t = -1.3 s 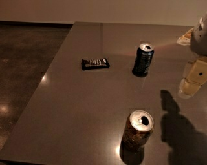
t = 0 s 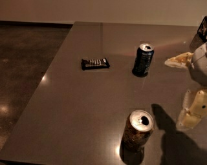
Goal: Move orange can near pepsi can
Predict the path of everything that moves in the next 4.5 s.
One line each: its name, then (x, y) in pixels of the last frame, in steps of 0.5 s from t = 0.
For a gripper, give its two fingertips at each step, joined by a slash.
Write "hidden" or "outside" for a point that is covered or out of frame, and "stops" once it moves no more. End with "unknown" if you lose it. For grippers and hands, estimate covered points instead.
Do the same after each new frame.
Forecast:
orange can: (137, 131) (137, 131) (137, 131) (137, 131) (137, 130) (141, 107) (143, 88) (144, 76) (146, 74) (148, 72)
robot gripper: (165, 63)/(180, 128) (148, 76)/(168, 146) (135, 88)/(158, 160) (131, 96)/(150, 160) (130, 107)/(139, 143) (139, 87)/(142, 116) (144, 70)/(143, 94) (147, 59)/(143, 80) (149, 58)/(144, 77) (151, 58)/(145, 75)

